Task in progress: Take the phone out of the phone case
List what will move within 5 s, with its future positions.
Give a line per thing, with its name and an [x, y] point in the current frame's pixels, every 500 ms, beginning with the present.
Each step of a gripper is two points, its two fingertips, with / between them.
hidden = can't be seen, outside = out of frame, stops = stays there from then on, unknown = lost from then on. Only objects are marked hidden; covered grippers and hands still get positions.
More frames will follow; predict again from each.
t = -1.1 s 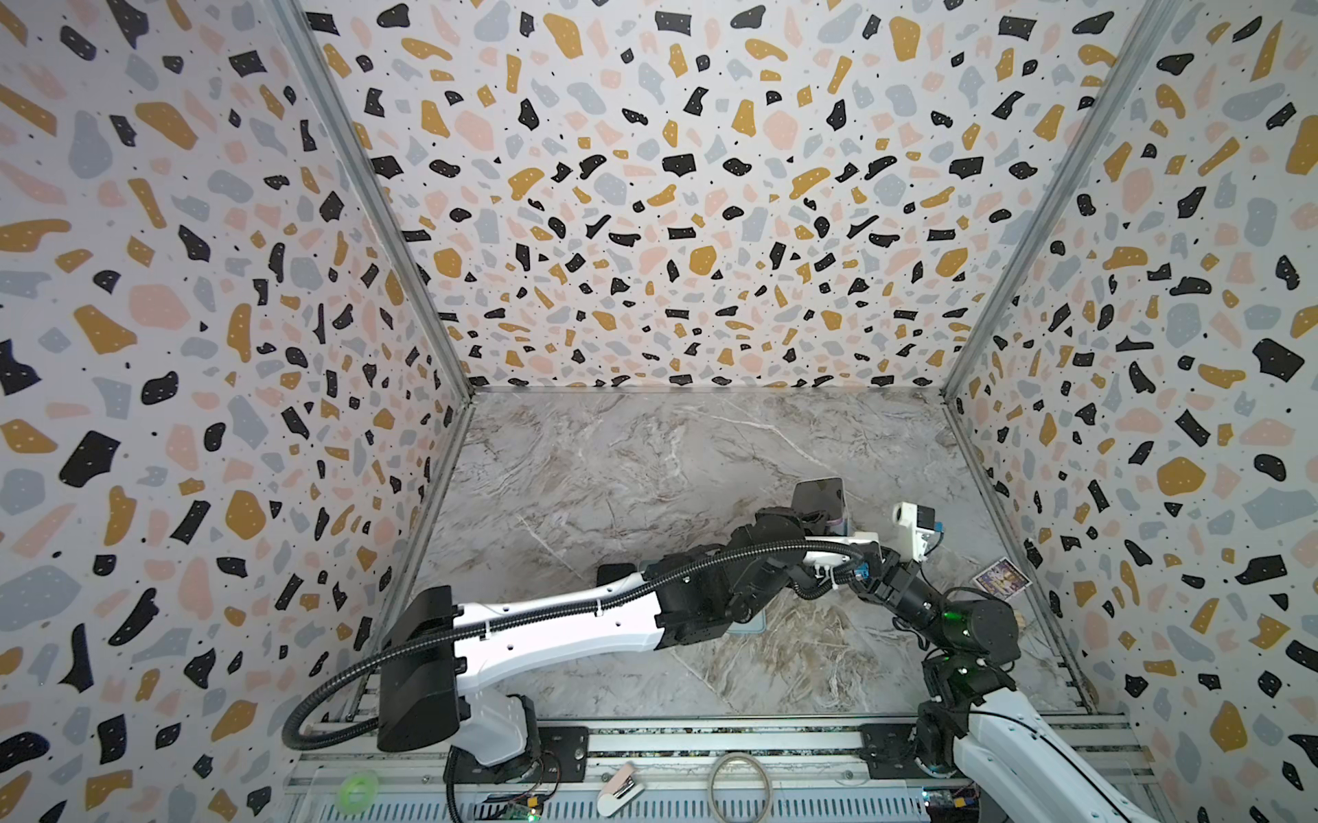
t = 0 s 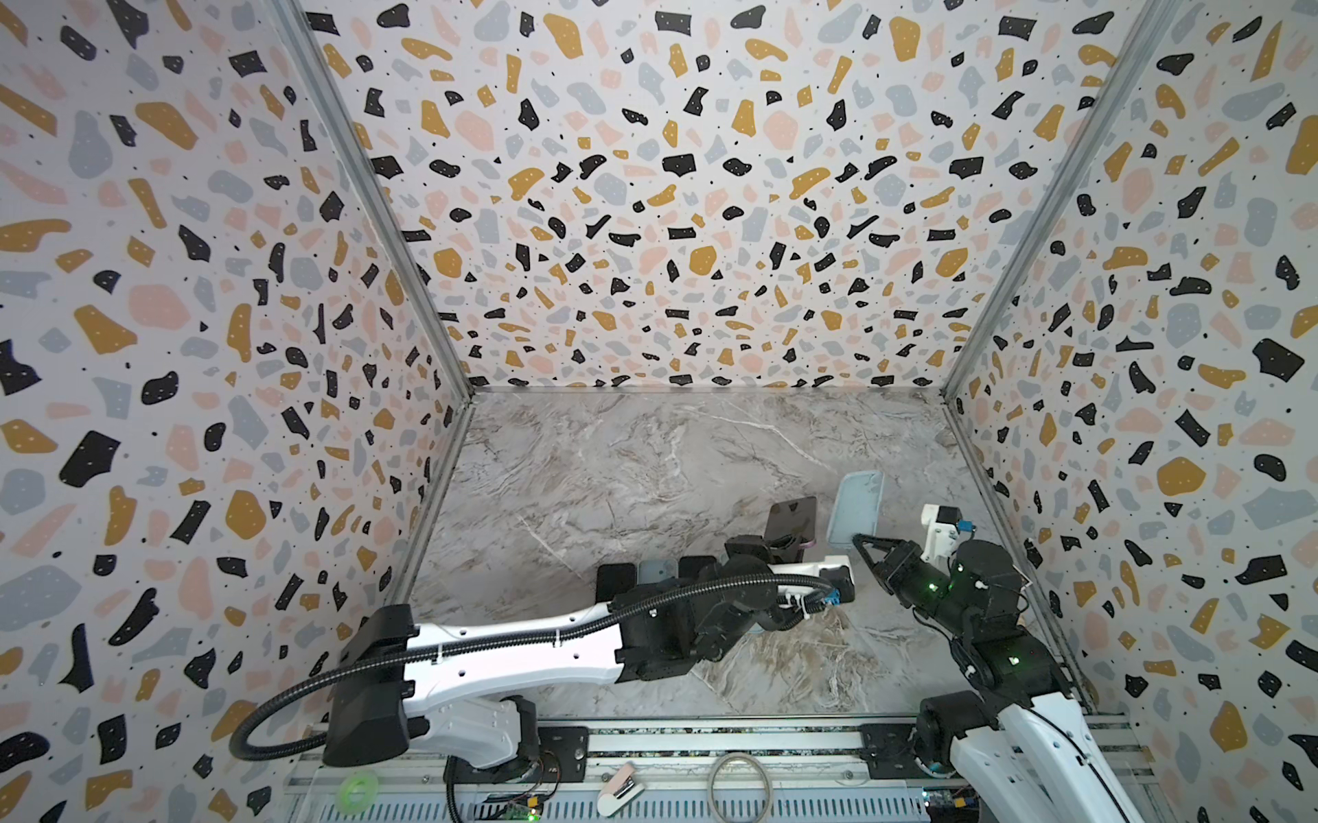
black phone: [789, 531] [791, 574] [793, 588] [791, 595] [789, 600] [789, 599] [785, 591] stops
light blue phone case: [855, 510] [861, 529] [855, 549] [849, 562] [842, 573] [838, 580] [832, 584] stops
left gripper: [778, 543]/[785, 551] [783, 586]/[789, 595] [787, 601]/[793, 609] [785, 609]/[791, 615] [785, 613]/[791, 619] [785, 611]/[791, 619] [781, 607]/[789, 615] [776, 611]/[789, 615] [766, 577]/[799, 583] [726, 519]/[791, 545] [679, 496]/[761, 514]
right gripper: [855, 535]/[855, 543] [863, 556]/[863, 564] [859, 576]/[857, 582] [853, 588]/[853, 595] [848, 598]/[848, 604] [844, 605]/[844, 611] [838, 609]/[840, 615] [836, 605]/[838, 613] [836, 608]/[838, 615] [833, 609]/[835, 615] [825, 606]/[829, 615]

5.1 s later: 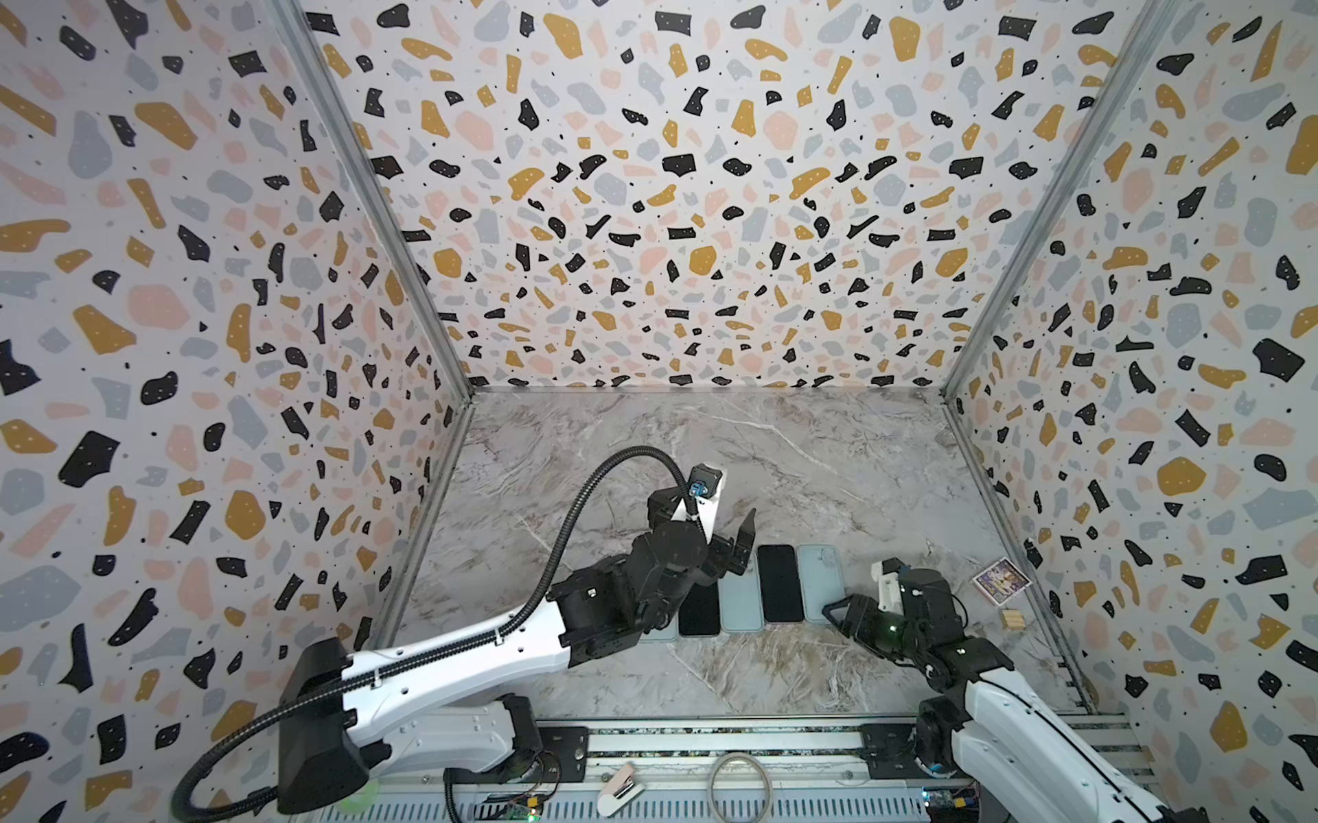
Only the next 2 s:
left gripper: [669, 494]/[754, 508] [593, 494]/[684, 488] [524, 510]/[603, 488] [505, 516]/[575, 503] [490, 518]/[554, 508]
right gripper: [824, 605]/[828, 615] [832, 578]/[840, 599] [848, 535]/[870, 554] [859, 523]/[905, 532] [865, 514]/[929, 518]

